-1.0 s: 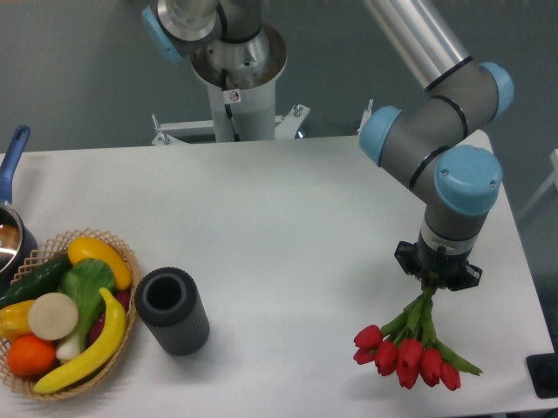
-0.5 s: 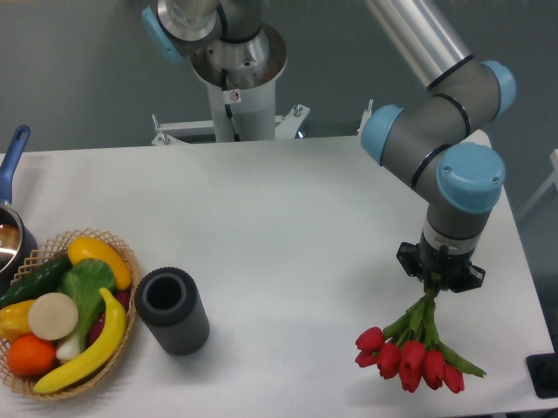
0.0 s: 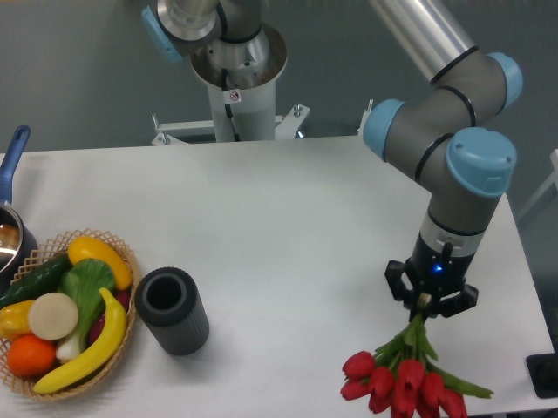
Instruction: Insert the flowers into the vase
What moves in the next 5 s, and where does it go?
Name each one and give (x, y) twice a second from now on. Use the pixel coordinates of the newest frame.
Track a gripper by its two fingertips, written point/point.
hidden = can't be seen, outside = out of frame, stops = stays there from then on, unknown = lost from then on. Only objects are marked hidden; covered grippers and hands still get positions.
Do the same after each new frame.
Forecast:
bunch of red tulips: (407, 372) (352, 405) (223, 409) (144, 338) (129, 294) (124, 261) (123, 251) (125, 249) (133, 257) (147, 270) (157, 260)
gripper: (422, 321)/(415, 319) (371, 368)/(364, 365) (256, 397)/(246, 391) (169, 337)/(160, 327) (143, 316)/(134, 301) (132, 293)/(125, 277) (133, 294)/(127, 280) (134, 292)/(128, 277) (140, 293)/(133, 277) (150, 301)/(139, 278) (161, 305)/(147, 273)

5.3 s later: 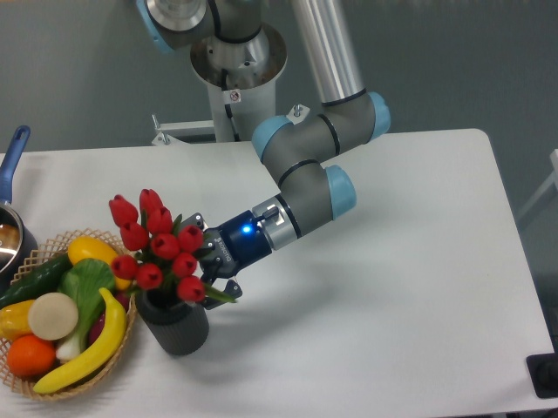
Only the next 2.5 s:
bunch of red tulips: (163, 253) (164, 274) stops
gripper: (168, 305)/(150, 267) (171, 306)/(152, 267) (183, 303)/(162, 265) (207, 282)/(183, 247) (319, 261)/(276, 226) (403, 254)/(354, 230)

